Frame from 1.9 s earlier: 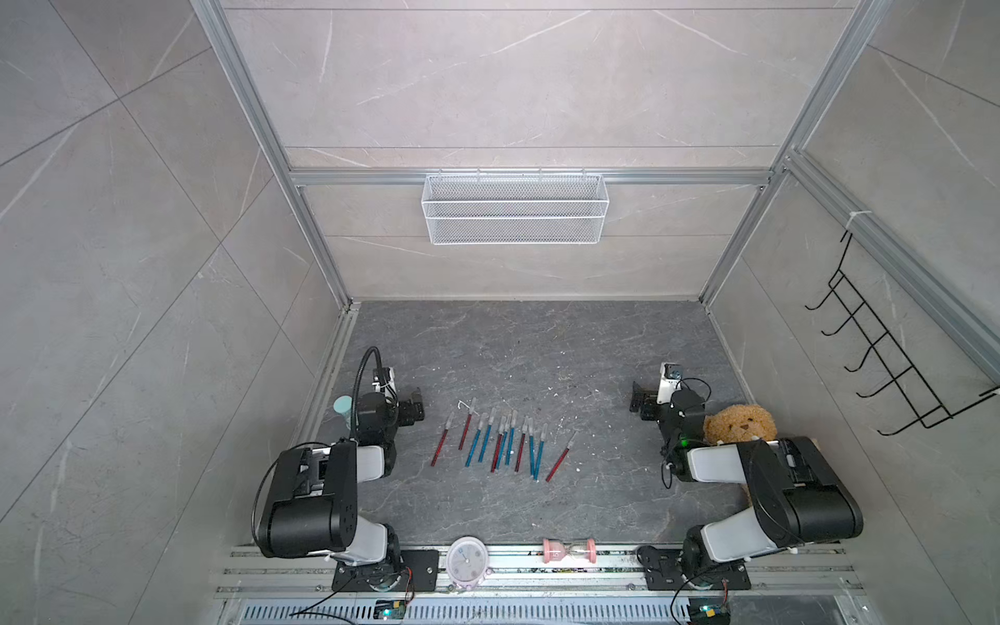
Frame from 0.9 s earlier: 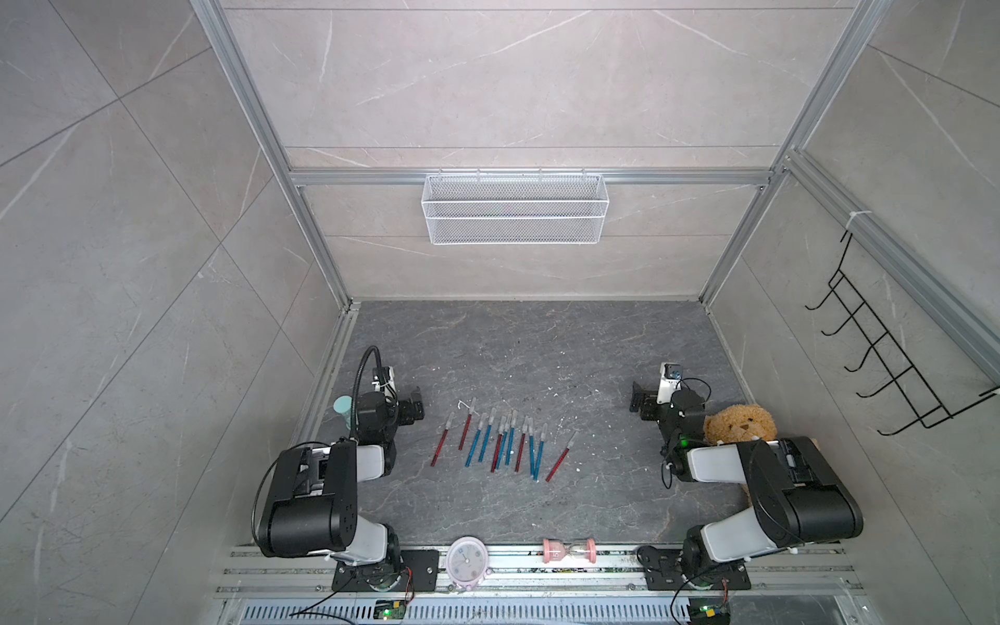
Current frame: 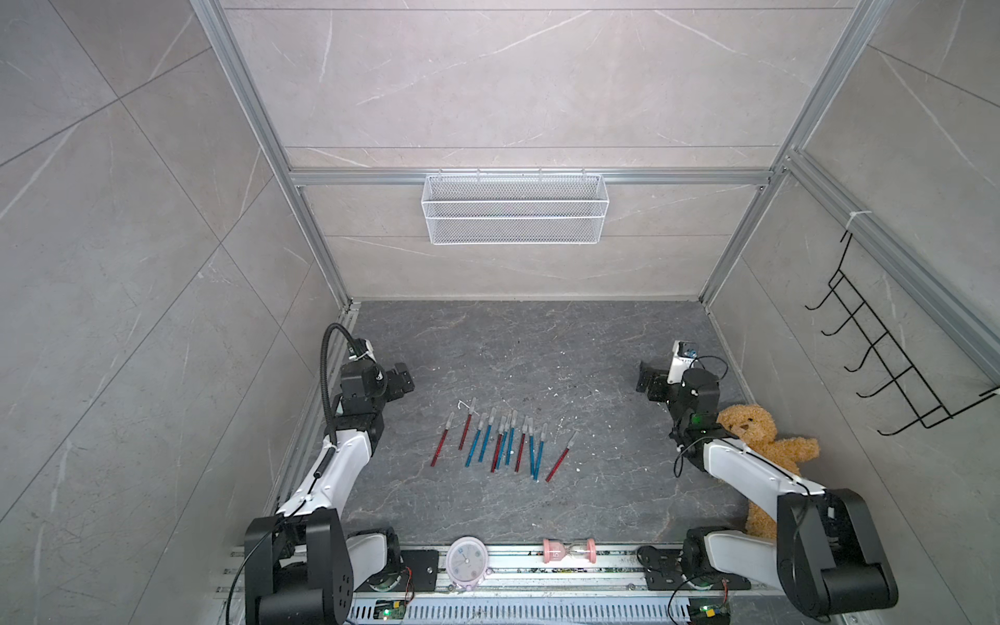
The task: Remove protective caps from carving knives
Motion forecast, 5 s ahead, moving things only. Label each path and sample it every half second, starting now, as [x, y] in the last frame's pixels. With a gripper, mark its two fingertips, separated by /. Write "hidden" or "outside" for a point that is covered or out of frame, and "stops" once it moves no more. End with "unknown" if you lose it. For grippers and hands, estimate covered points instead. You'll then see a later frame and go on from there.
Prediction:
left gripper: [409, 372]/[413, 387] [436, 381]/[438, 398] [482, 396]/[481, 414] [524, 419]/[528, 433] [564, 448]/[577, 455] [561, 456]/[573, 463] [560, 460]/[573, 466] [557, 463]/[571, 470] [556, 464]/[570, 470] [558, 463]/[568, 467] [560, 458]/[567, 461]
right gripper: [641, 370]/[637, 389] [623, 370]/[628, 391] [633, 389]/[638, 410] [639, 404]/[645, 425] [642, 417]/[648, 438] [639, 417]/[645, 438] stops

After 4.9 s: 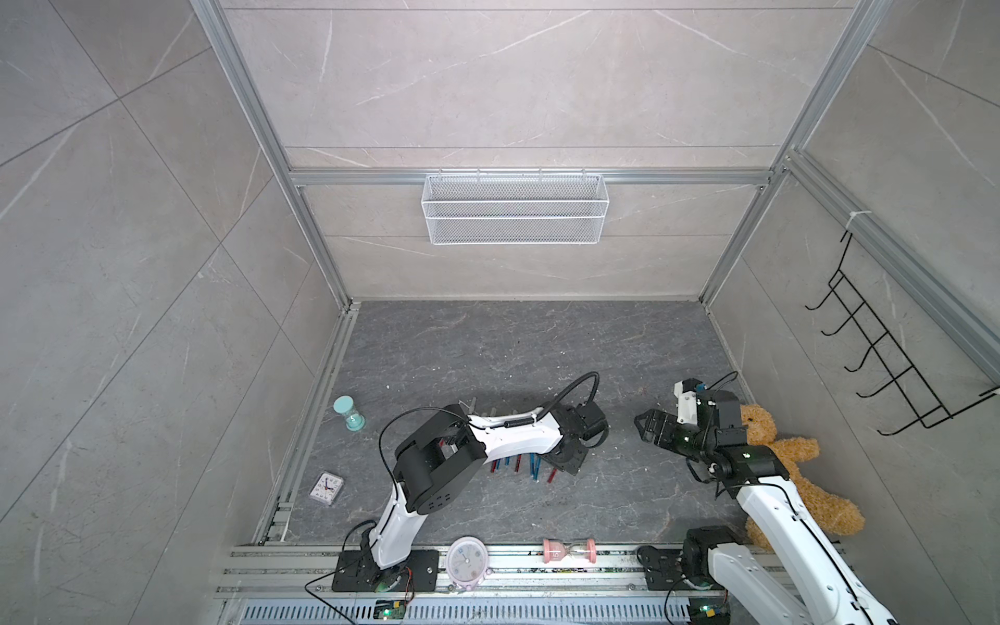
red carving knife: [559, 464] [566, 449] [572, 440] [576, 440] [579, 439] [580, 438] [582, 436] [583, 436] [582, 437] [580, 442] [580, 445]
left gripper: [559, 461]/[566, 464] [564, 447]/[571, 450] [569, 438]/[577, 442] [573, 437]/[580, 440] stops
right gripper: [634, 419]/[642, 439] [625, 414]/[637, 435] [612, 410]/[628, 432] [596, 409]/[610, 428] [585, 407]/[599, 425] [584, 405]/[596, 420] [583, 402]/[593, 416] [585, 402]/[591, 411] [586, 400]/[590, 407] [589, 391]/[592, 397] [608, 385]/[611, 391]

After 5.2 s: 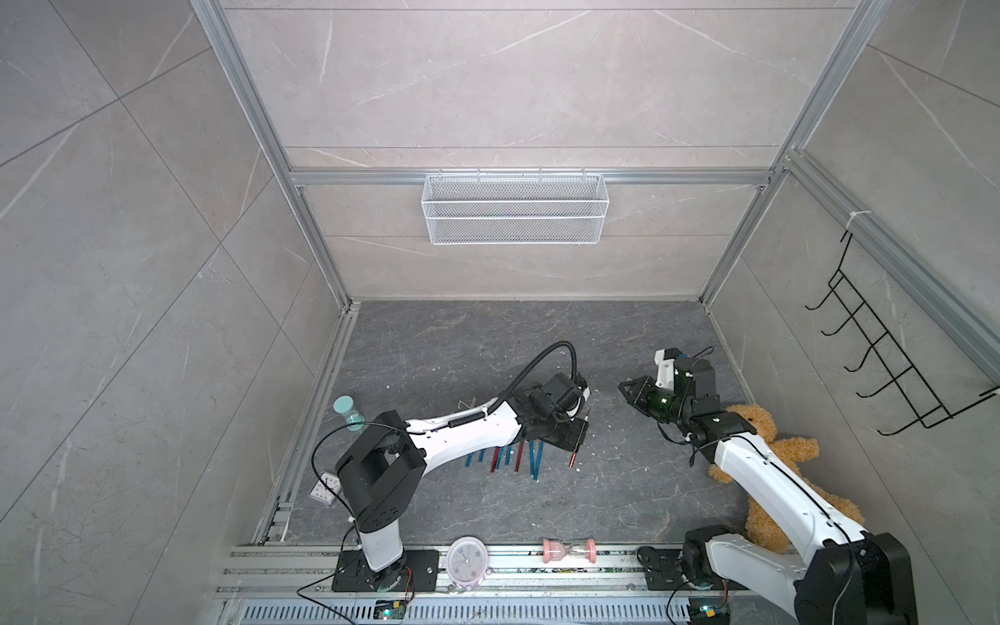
red carving knife: [580, 445] [580, 445] [578, 444] [578, 443] [578, 442] [587, 444] [598, 449] [599, 453] [602, 456] stops
left gripper: [577, 441]/[584, 444] [577, 441]/[584, 444] [575, 439]/[583, 442] [575, 438]/[583, 441] [575, 438]/[583, 441] [584, 439]/[592, 442] [595, 444]/[603, 445] [595, 448]/[604, 448] [598, 451]/[607, 451] stops
right gripper: [619, 384]/[622, 391] [628, 425]/[633, 430] [631, 439]/[636, 444] [629, 443]/[634, 448] [628, 445]/[634, 451] [631, 434]/[641, 444] [633, 420]/[645, 431] stops

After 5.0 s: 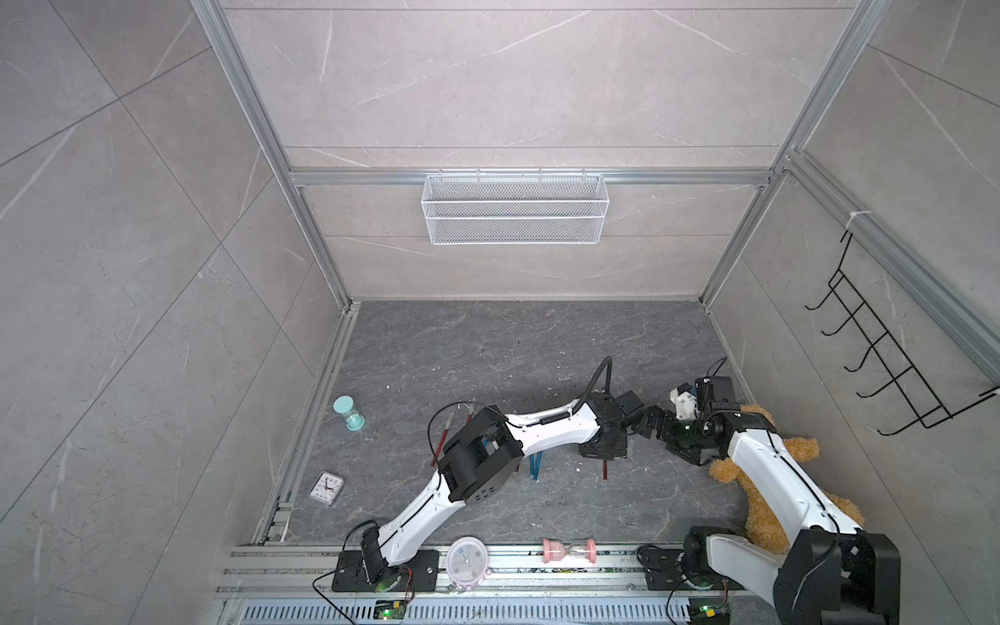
red carving knife: [605, 461] [606, 461] [608, 459] [610, 458] [612, 459] [612, 457] [610, 446] [609, 441] [609, 443] [607, 448] [597, 457]
right gripper: [634, 427]/[647, 438] [636, 425]/[648, 438] [637, 425]/[650, 436] [637, 424]/[650, 435] [634, 422]/[648, 434] [630, 421]/[645, 434] [625, 427]/[642, 439] [618, 437]/[635, 448] [612, 446]/[629, 457] stops

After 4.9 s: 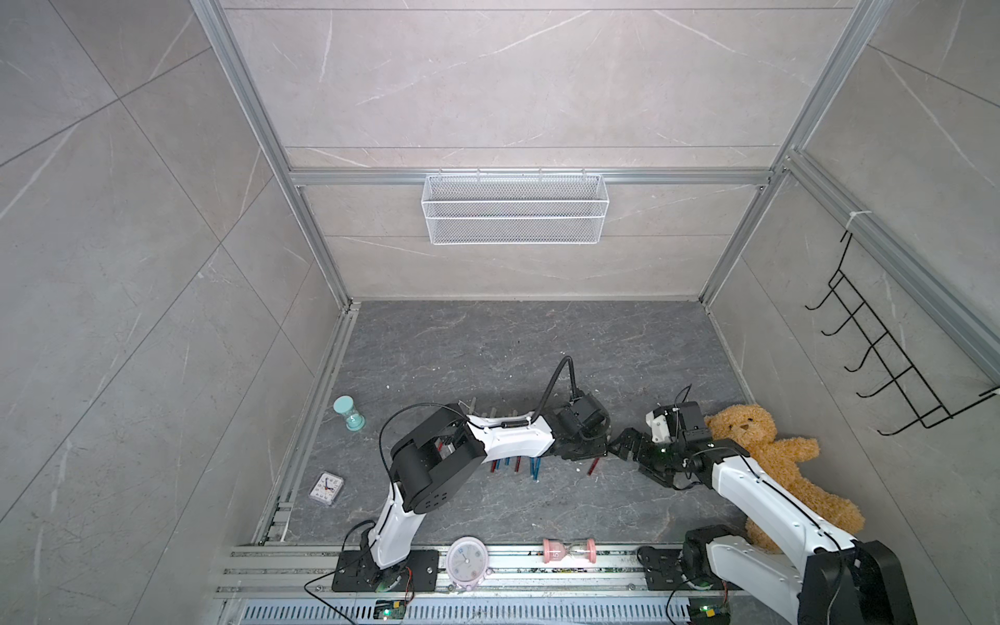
blue carving knife: [539, 458] [539, 458] [539, 458] [539, 458] [539, 458] [539, 458] [543, 459] [574, 451] [585, 449] stops
left gripper: [595, 453]/[605, 456] [589, 444]/[603, 447] [569, 438]/[585, 441] [552, 441]/[568, 445] [543, 446]/[560, 449] [539, 448]/[556, 452] [542, 450]/[551, 452] [571, 438]/[579, 440] [584, 436]/[591, 438] stops
right gripper: [608, 447]/[625, 459] [606, 445]/[623, 458] [607, 430]/[623, 442] [606, 422]/[622, 434] [606, 419]/[622, 432] [606, 419]/[622, 431] [606, 420]/[622, 433] [598, 415]/[613, 427] [587, 413]/[601, 425] stops

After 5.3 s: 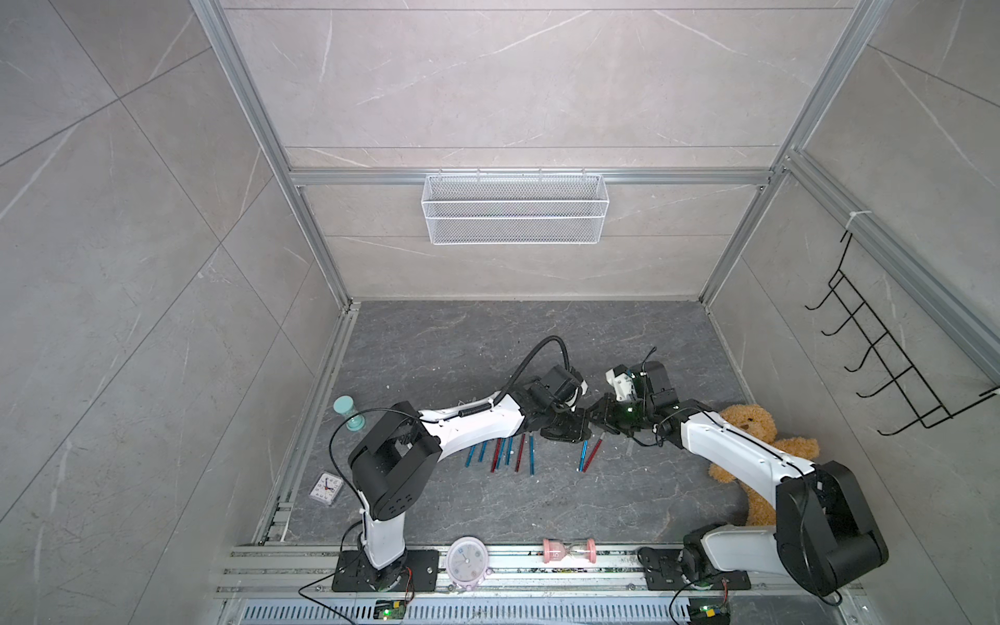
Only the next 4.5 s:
blue carving knife: [586, 447] [585, 446] [586, 441] [586, 437] [588, 462] [587, 469] [581, 463] [576, 455] [573, 448] [573, 443]
left gripper: [584, 436]/[592, 438] [583, 435]/[591, 436] [584, 430]/[592, 431] [584, 426]/[592, 427] [588, 450]/[596, 452] [587, 456]/[594, 459] [581, 449]/[589, 453] [576, 441]/[584, 444] [573, 435]/[580, 438] [572, 431]/[582, 434]
right gripper: [589, 414]/[594, 420] [589, 413]/[594, 419] [590, 408]/[594, 414] [591, 403]/[594, 409] [598, 376]/[601, 381] [620, 374]/[623, 378] [626, 391]/[630, 396] [628, 412]/[632, 417] stops

